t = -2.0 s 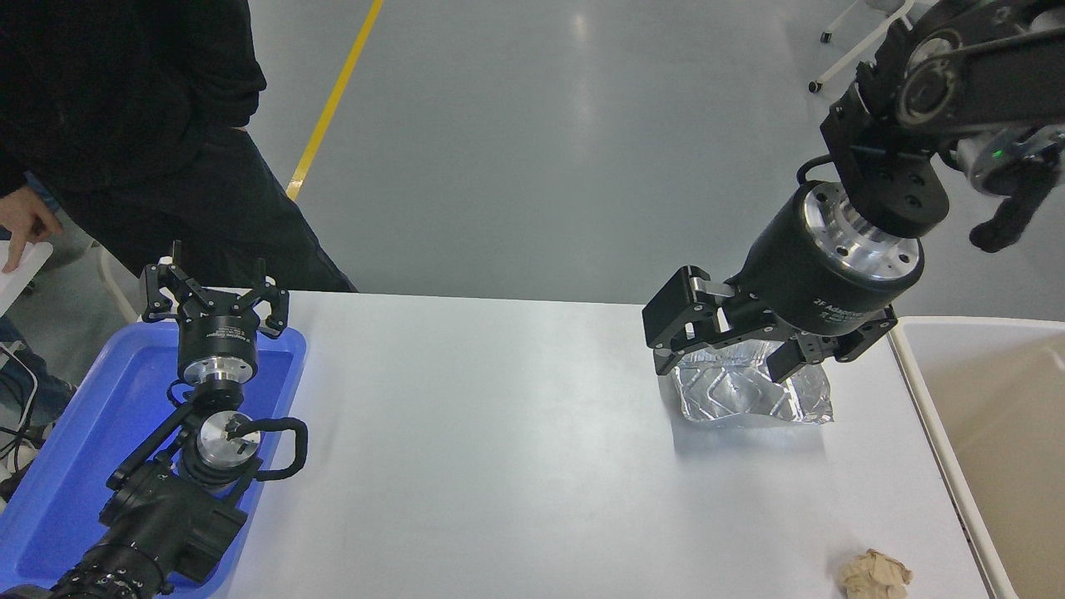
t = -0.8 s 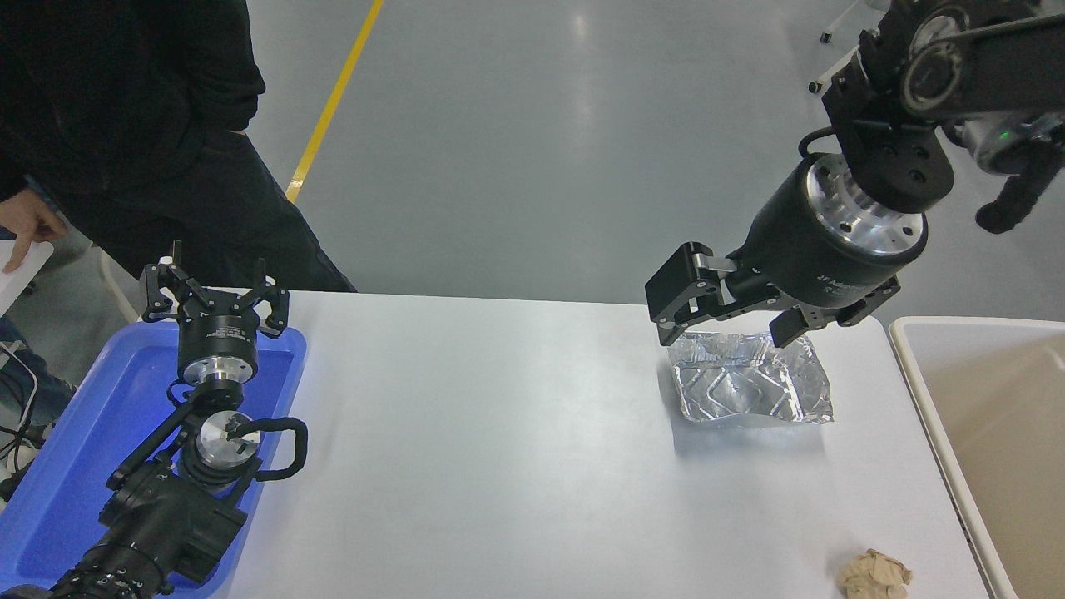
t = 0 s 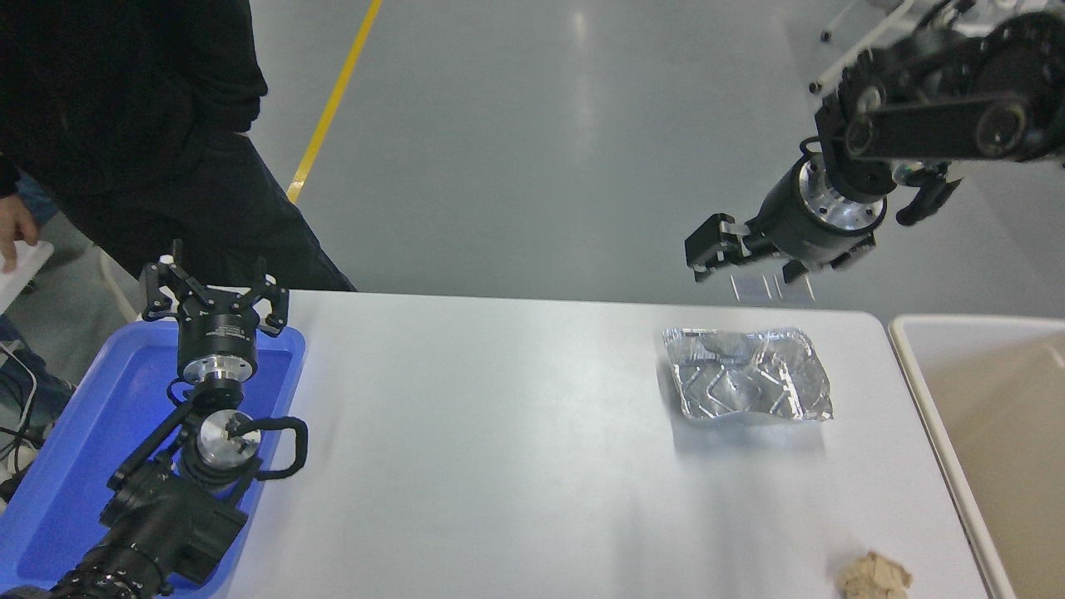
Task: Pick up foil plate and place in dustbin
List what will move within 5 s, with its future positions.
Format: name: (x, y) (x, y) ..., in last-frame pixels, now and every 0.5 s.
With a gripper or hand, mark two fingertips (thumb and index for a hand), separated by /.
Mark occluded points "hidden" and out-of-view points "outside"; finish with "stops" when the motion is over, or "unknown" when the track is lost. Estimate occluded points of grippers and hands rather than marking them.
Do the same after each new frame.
aluminium foil plate: (749, 376) (749, 376) (749, 376) (749, 376) (749, 376) (749, 376) (749, 376) (744, 375) (732, 374) (721, 361) (712, 340)
left hand: (10, 270)/(33, 243) (10, 271)/(35, 243) (8, 271)/(26, 245) (8, 270)/(26, 245) (8, 271)/(40, 240) (8, 271)/(50, 235) (7, 271)/(52, 235) (7, 271)/(53, 235) (7, 271)/(53, 236) (8, 271)/(48, 236) (8, 271)/(35, 243)
robot's right gripper: (709, 278)/(790, 279) (723, 317)/(794, 319) (745, 321)/(811, 329) (764, 328)/(827, 337) (778, 348)/(841, 357) (780, 363)/(843, 370) (790, 370)/(851, 372) (785, 372)/(832, 372) (797, 376)/(797, 376) (794, 367)/(794, 367) (786, 353)/(786, 353)

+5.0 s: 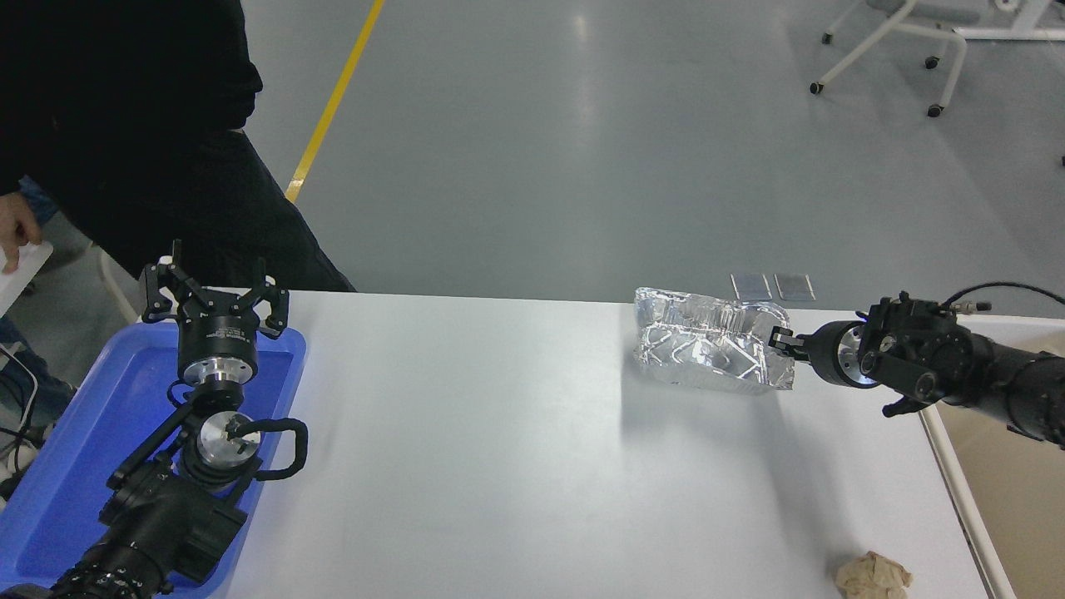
aluminium foil plate: (712, 339) (729, 280) (748, 221) (844, 139) (996, 70) (1051, 124) (1055, 262) (1048, 381) (1033, 427) (1008, 456) hidden
left hand: (8, 271)/(35, 243) (7, 273)/(46, 248) (8, 272)/(48, 242) (9, 271)/(53, 239) (11, 268)/(50, 237) (11, 268)/(37, 235) (7, 256)/(24, 233) (11, 219)/(13, 226) (21, 182)/(16, 198) (18, 165)/(7, 164) (20, 164)/(8, 163)
right hand: outside outside outside outside outside outside outside outside (192, 69)/(205, 69) (162, 32)/(180, 14) (164, 44)/(188, 27)
robot's right gripper: (786, 353)/(786, 353) (808, 293)/(808, 293) (842, 213)/(842, 213) (954, 139)/(954, 139) outside outside outside outside outside outside outside

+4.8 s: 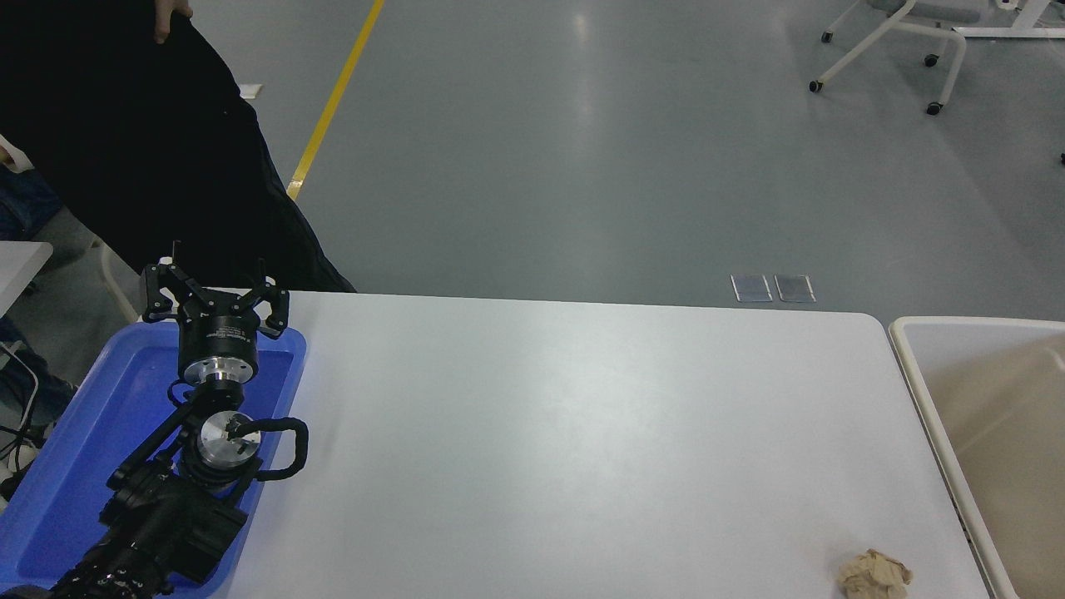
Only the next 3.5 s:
right hand: (160, 42)/(186, 20) (170, 48)/(191, 36) (171, 52)/(191, 41) (172, 58)/(192, 45) (173, 65)/(193, 50) (173, 67)/(193, 53) (172, 69)/(190, 57) (169, 73)/(188, 62)
robot's right gripper: outside outside (1047, 220)/outside (957, 195)/(1019, 240) (824, 205)/(905, 215) (708, 262)/(790, 266) (620, 317)/(703, 326) (666, 350)/(754, 362)

